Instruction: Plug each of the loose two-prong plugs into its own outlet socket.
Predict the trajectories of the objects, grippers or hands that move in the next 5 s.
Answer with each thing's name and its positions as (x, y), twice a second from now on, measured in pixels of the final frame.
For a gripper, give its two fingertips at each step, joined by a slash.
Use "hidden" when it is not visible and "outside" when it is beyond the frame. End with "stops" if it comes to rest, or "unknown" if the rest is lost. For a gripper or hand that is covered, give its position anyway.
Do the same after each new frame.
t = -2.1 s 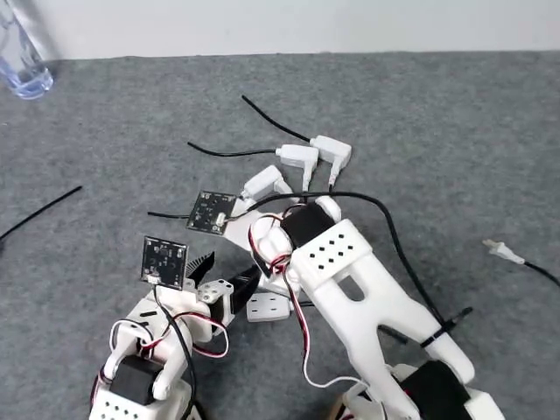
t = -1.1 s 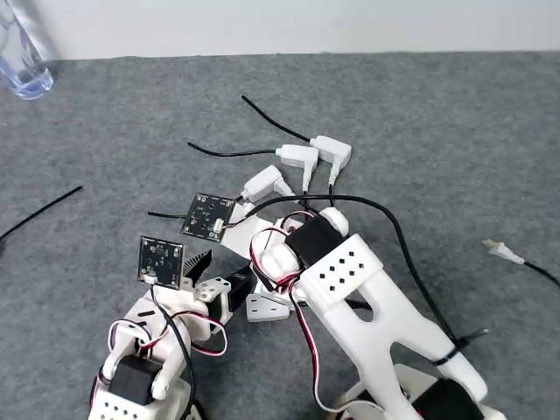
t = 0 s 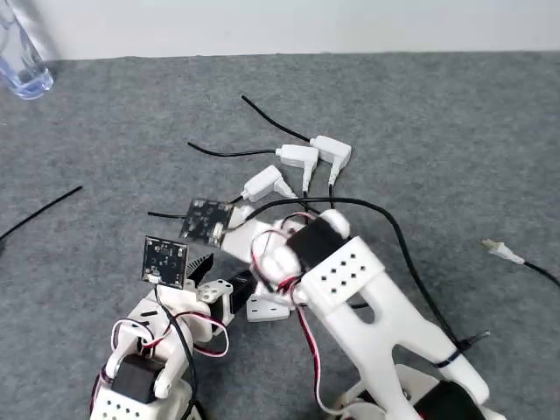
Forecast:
left gripper: (213, 254)/(258, 265) (213, 255)/(260, 265) (214, 256)/(261, 265) (214, 256)/(261, 266) (214, 257)/(261, 267) (215, 258)/(262, 268) (218, 259)/(265, 269) (226, 264)/(272, 277) stops
right gripper: (270, 286)/(277, 276) (318, 281)/(322, 271) (354, 278)/(356, 267) (350, 281)/(353, 270) (346, 285)/(349, 273) (343, 286)/(346, 274) (340, 283)/(343, 271) (307, 289)/(312, 277) (286, 290)/(291, 278) (280, 288)/(285, 276) (278, 286)/(283, 274)

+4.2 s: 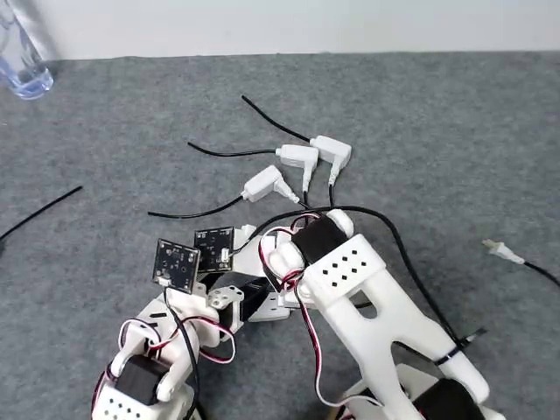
left gripper: (226, 263)/(272, 276) (225, 263)/(271, 276) (224, 263)/(270, 275) (207, 262)/(253, 270) (179, 262)/(226, 262) (151, 262)/(200, 254) (150, 263)/(198, 255) stops
right gripper: (282, 289)/(287, 276) (279, 287)/(284, 275) (277, 286)/(282, 274) (282, 284)/(287, 272) (292, 283)/(297, 271) (302, 282)/(307, 270) (315, 282)/(320, 270) (328, 282)/(333, 270) (338, 281)/(342, 269) (335, 278)/(339, 265) (332, 276)/(336, 264)

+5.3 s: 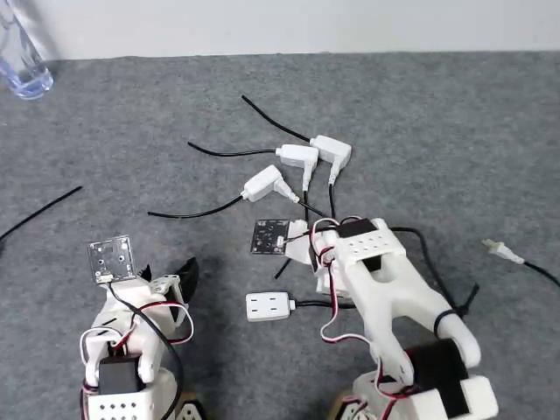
left gripper: (148, 264)/(195, 256) (148, 264)/(195, 256) (186, 255)/(234, 257) (204, 254)/(250, 263) (205, 254)/(252, 264) (204, 254)/(251, 264) (203, 255)/(251, 264) (203, 255)/(251, 264) (205, 255)/(253, 265) (191, 261)/(237, 268) (147, 275)/(193, 273)
right gripper: (329, 276)/(333, 264) (330, 274)/(335, 262) (316, 276)/(321, 264) (283, 286)/(288, 274) (273, 288)/(279, 275) (270, 286)/(276, 274) (269, 285)/(274, 273) (269, 285)/(274, 273) (268, 285)/(273, 273) (266, 287)/(272, 274) (262, 290)/(270, 276)

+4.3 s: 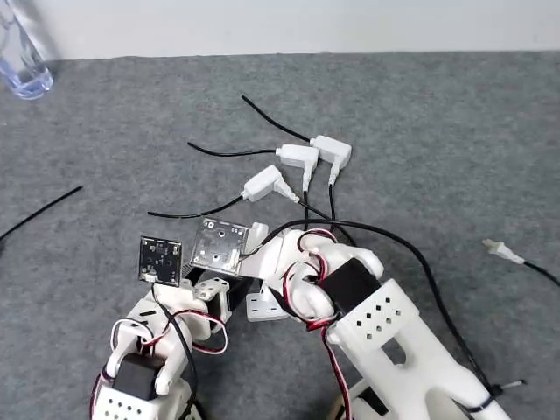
left gripper: (208, 255)/(255, 266) (165, 269)/(210, 271) (121, 283)/(166, 276) (77, 297)/(122, 281) (78, 298)/(122, 282) (78, 299)/(123, 283) (79, 299)/(123, 283) (81, 298)/(125, 283) (87, 295)/(131, 282) stops
right gripper: (267, 285)/(272, 273) (264, 288)/(271, 275) (260, 292)/(269, 278) (257, 295)/(268, 280) (260, 296)/(271, 281) (263, 296)/(274, 281) (265, 297)/(275, 282) (280, 286)/(289, 271) (331, 261)/(337, 244) (335, 270)/(341, 252) (334, 270)/(339, 253)

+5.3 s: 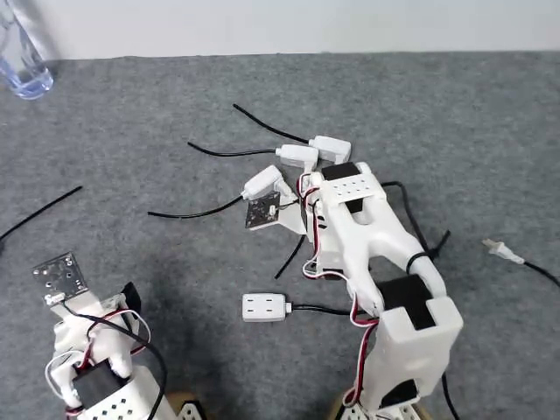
left gripper: (87, 295)/(131, 282) (87, 295)/(131, 282) (87, 295)/(131, 282) (87, 295)/(132, 281) (166, 265)/(205, 258) (219, 249)/(263, 244) (240, 260)/(290, 258) (241, 261)/(293, 259) (242, 262)/(295, 261) (242, 261)/(295, 264) (240, 263)/(291, 268)
right gripper: (333, 270)/(339, 253) (330, 272)/(336, 254) (327, 273)/(333, 256) (326, 275)/(332, 257) (324, 276)/(330, 260) (311, 274)/(317, 258) (299, 269)/(306, 255) (297, 273)/(304, 259) (296, 277)/(303, 263) (297, 286)/(304, 272) (293, 289)/(300, 275)

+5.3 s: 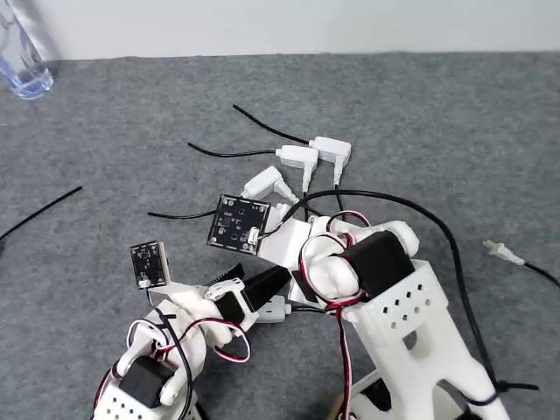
left gripper: (240, 263)/(289, 268) (180, 267)/(222, 254) (134, 276)/(170, 249) (109, 291)/(141, 258) stops
right gripper: (290, 287)/(297, 273) (276, 294)/(284, 278) (261, 299)/(271, 280) (244, 302)/(255, 279) (250, 308)/(262, 283) (252, 314)/(263, 289) (256, 317)/(265, 292) (261, 320)/(269, 294) (278, 293)/(287, 268) (299, 258)/(308, 235) (316, 230)/(325, 208)

